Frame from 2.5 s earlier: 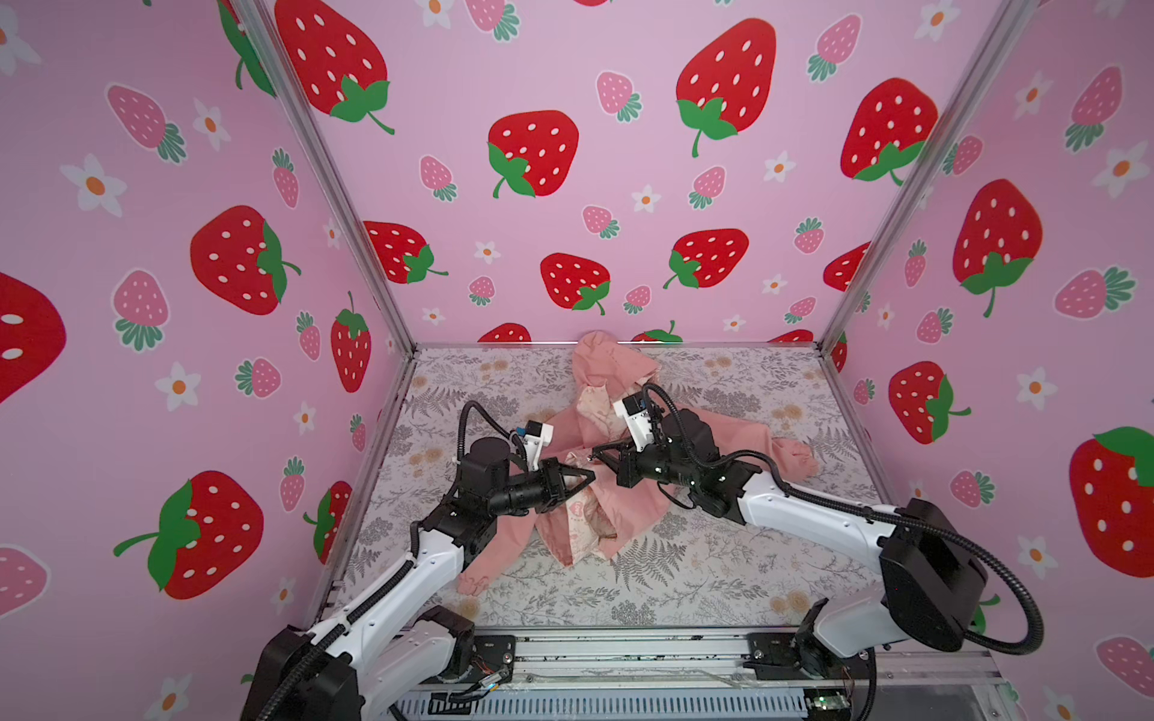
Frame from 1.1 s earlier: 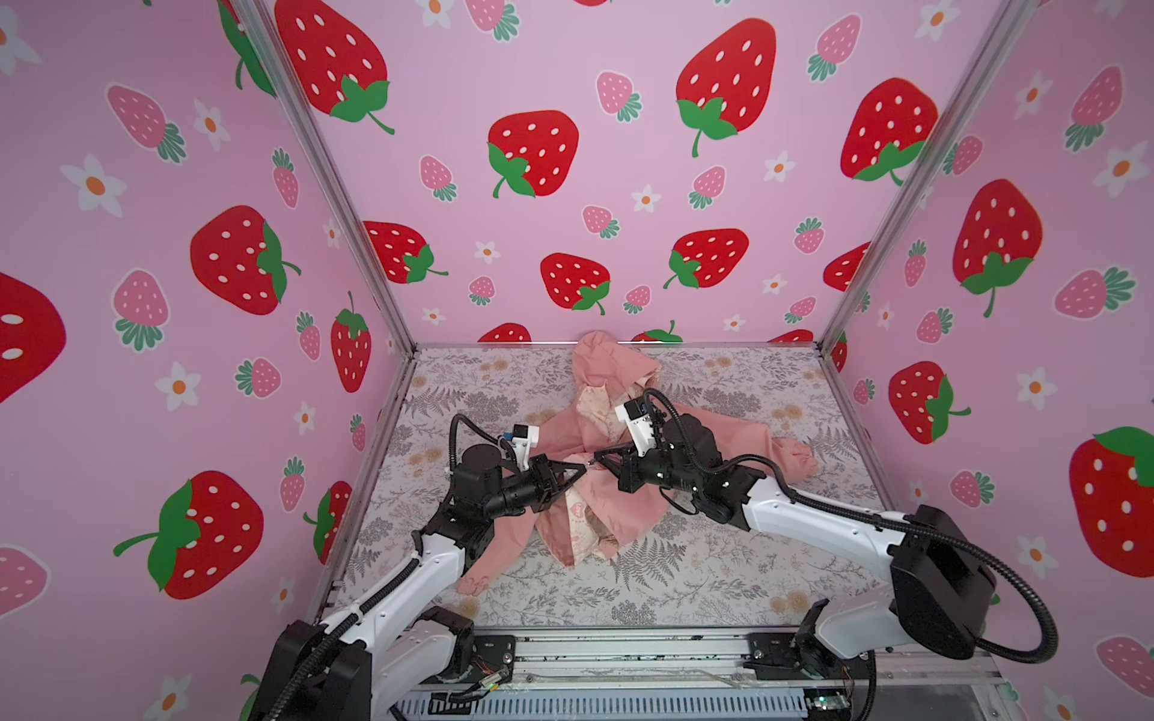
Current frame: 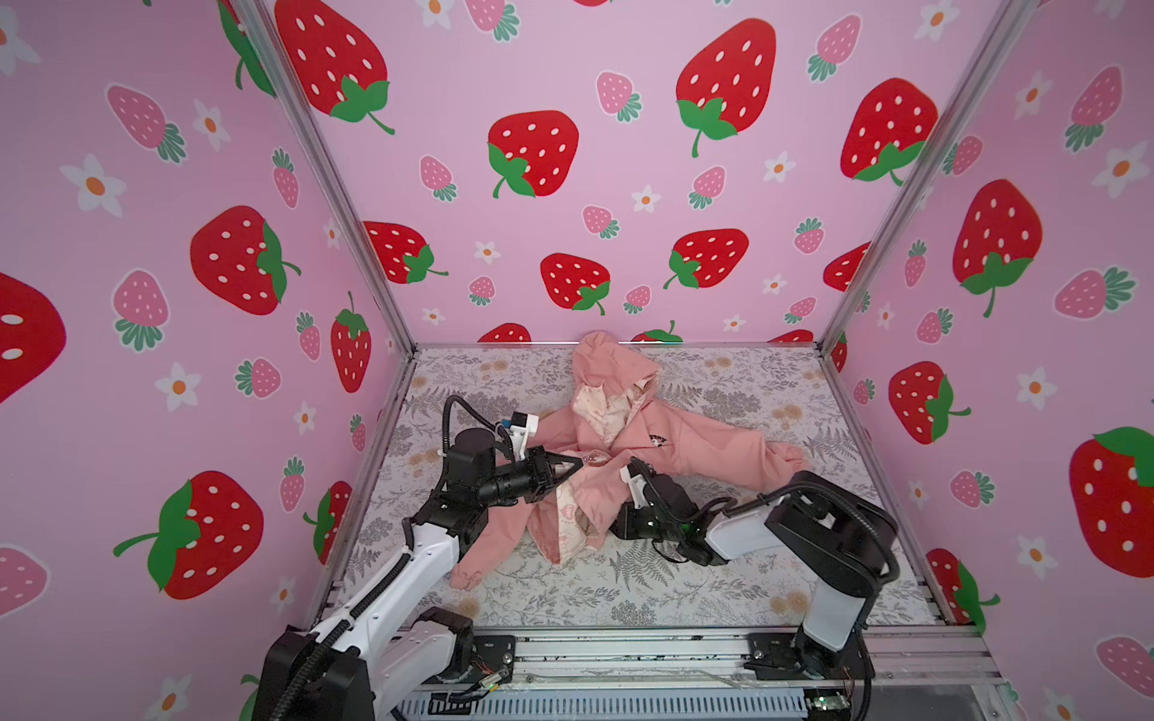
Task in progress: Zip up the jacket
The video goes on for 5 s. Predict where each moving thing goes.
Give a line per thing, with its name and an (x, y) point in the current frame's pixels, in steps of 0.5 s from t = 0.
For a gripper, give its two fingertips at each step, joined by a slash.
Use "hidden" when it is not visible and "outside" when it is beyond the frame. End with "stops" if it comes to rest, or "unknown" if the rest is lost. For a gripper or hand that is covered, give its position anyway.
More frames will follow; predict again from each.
pink hooded jacket: (613, 458) (561, 436) (559, 434) (547, 434) (538, 436) (537, 441) (537, 443) (559, 443) (603, 447) (623, 450) (624, 452)
robot's left gripper: (580, 463)/(581, 463) (549, 426)/(549, 426) (541, 423)/(541, 423) (540, 431)/(540, 431) (536, 434)/(536, 433) (537, 446)/(537, 445) (539, 456)/(539, 456) (540, 464)/(540, 464) (542, 462)/(542, 462) (542, 473)/(542, 473) (540, 497)/(540, 497)
robot's right gripper: (600, 519)/(605, 520) (499, 460)/(504, 462) (613, 465)/(628, 468) (614, 506)/(631, 509) (547, 493)/(563, 495) (627, 412)/(647, 421) (621, 387)/(640, 398) (652, 380)/(652, 380) (783, 380)/(784, 380) (783, 396)/(803, 412) (686, 391)/(710, 398)

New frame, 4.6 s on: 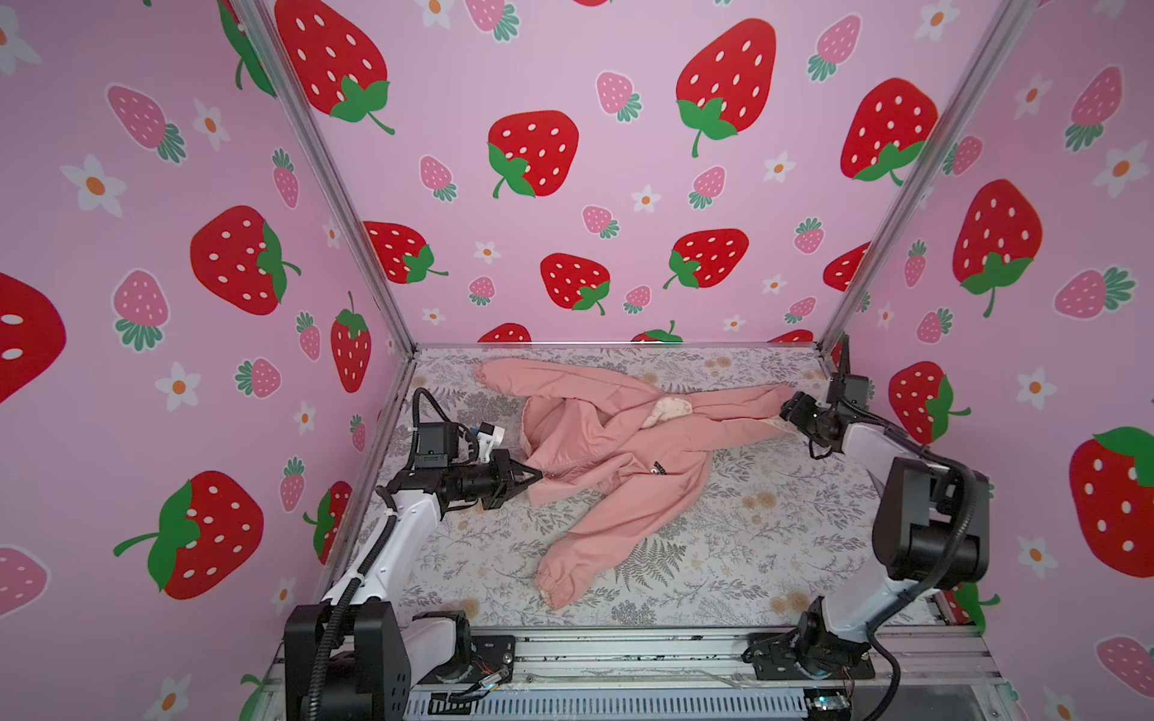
robot's left gripper: (541, 475)/(541, 475) (539, 499)/(539, 499) (538, 508)/(538, 508) (539, 515)/(542, 512) (542, 517)/(549, 509) (549, 509)/(550, 508) (555, 495)/(556, 494) (565, 485)/(566, 484) stops
robot's right gripper: (782, 404)/(804, 422) (652, 418)/(675, 422) (571, 473)/(594, 469) (569, 502)/(590, 499) (565, 502)/(586, 500) (565, 504)/(585, 502) (578, 489)/(593, 492) (576, 481)/(583, 484) (571, 477)/(577, 479) stops

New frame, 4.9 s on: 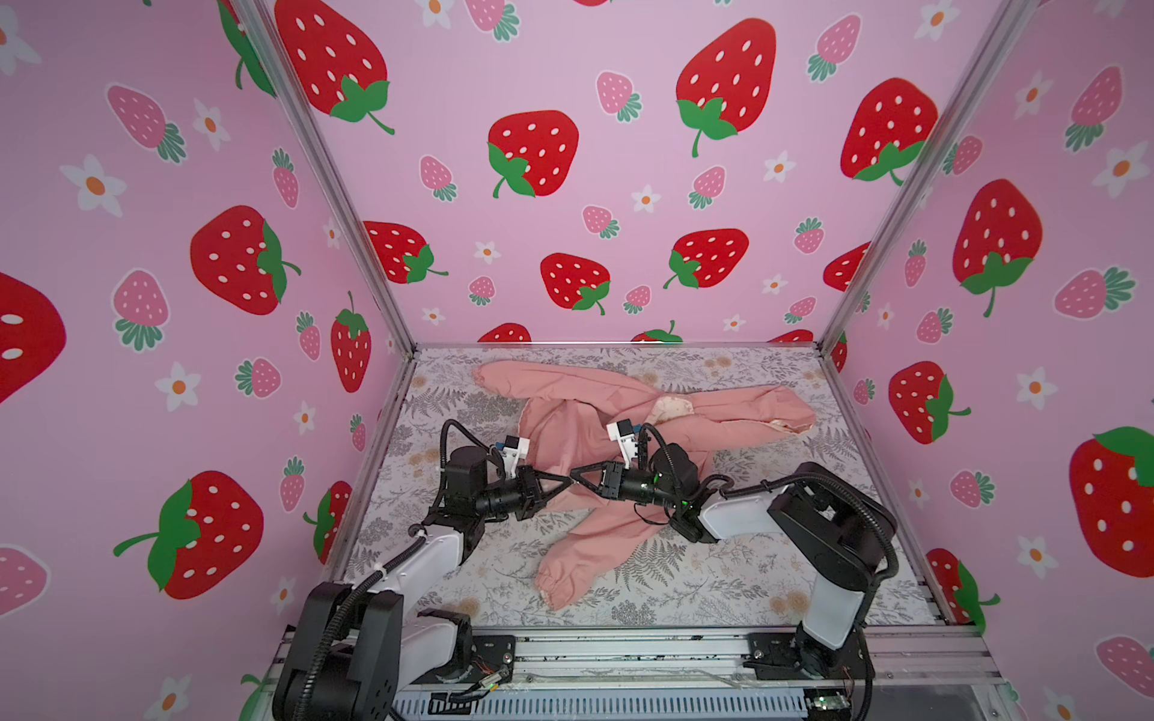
robot's left gripper: (568, 484)/(569, 483) (568, 484)/(569, 483) (568, 484)/(569, 483) (567, 486)/(571, 479) (566, 488)/(568, 484) (565, 489)/(565, 489) (557, 482)/(557, 482) (551, 481)/(551, 481) (540, 478)/(540, 478) (531, 479)/(531, 479) (525, 481)/(525, 481)
robot's right gripper: (571, 474)/(572, 475) (572, 476)/(574, 477) (574, 480)/(575, 481) (575, 481)/(575, 481) (577, 481)/(577, 481) (578, 481)/(578, 481) (586, 464)/(586, 464) (596, 451)/(596, 451) (608, 437)/(608, 437) (617, 430)/(617, 430) (631, 425)/(631, 425)

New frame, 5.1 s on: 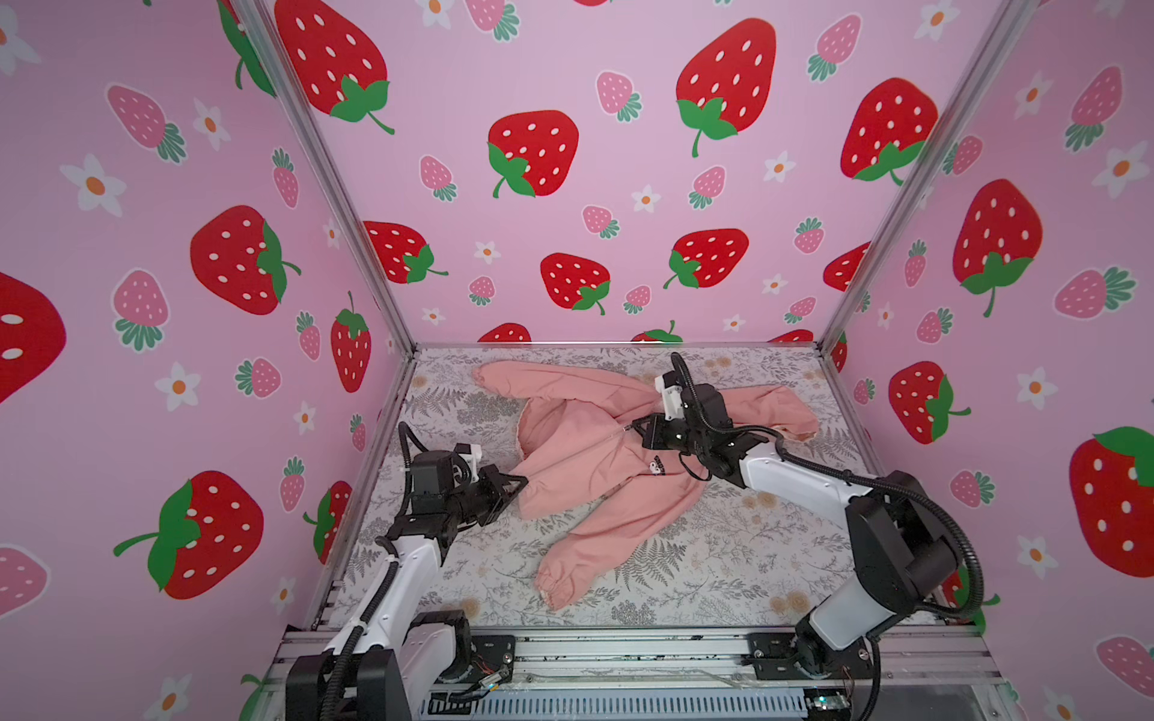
pink hooded jacket: (624, 454) (624, 455) (624, 457) (624, 458) (624, 458) (627, 455) (633, 436) (634, 400) (631, 425) stops
robot's left gripper: (524, 481)/(525, 481) (522, 480)/(522, 480) (521, 480)/(522, 480) (520, 479)/(520, 479) (517, 479)/(517, 478) (515, 478)/(515, 478) (496, 329)/(497, 329) (494, 339)/(494, 339) (509, 491)/(509, 491) (478, 501)/(503, 470) (412, 425)/(449, 400)
robot's right gripper: (635, 423)/(635, 423) (654, 416)/(654, 416) (677, 408)/(677, 408) (700, 403)/(700, 403) (723, 400)/(723, 400) (742, 402)/(742, 402) (744, 323)/(744, 323) (764, 326)/(764, 326) (741, 475)/(741, 475) (740, 463)/(761, 474) (797, 400)/(837, 419)

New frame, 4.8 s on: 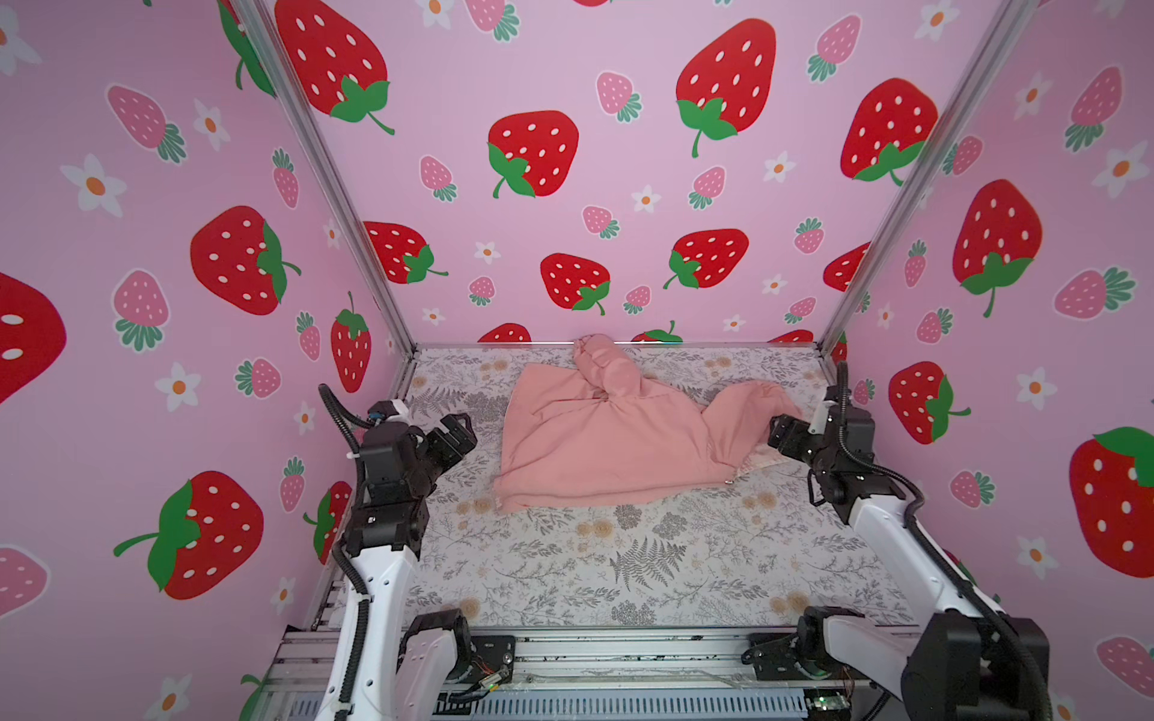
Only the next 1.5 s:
robot's left gripper: (432, 445)/(467, 419) (415, 451)/(457, 431) (448, 461)/(490, 451) (448, 448)/(490, 440)
robot's right gripper: (772, 420)/(805, 434) (812, 432)/(856, 455) (779, 449)/(825, 463) (772, 432)/(818, 442)

